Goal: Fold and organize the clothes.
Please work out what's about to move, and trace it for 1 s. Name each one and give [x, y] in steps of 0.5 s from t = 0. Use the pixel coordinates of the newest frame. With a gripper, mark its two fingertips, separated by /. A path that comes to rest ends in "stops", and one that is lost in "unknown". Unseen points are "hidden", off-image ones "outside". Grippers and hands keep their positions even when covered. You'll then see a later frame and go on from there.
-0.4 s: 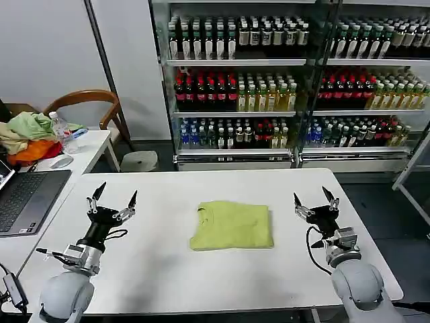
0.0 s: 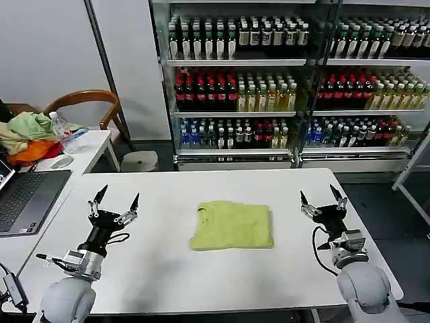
robot's left gripper: [112, 188]/[139, 194] [118, 190]/[145, 197] [119, 194]/[145, 200]
robot's right gripper: [301, 189]/[326, 183] [304, 192]/[330, 186] [307, 196]/[333, 189]

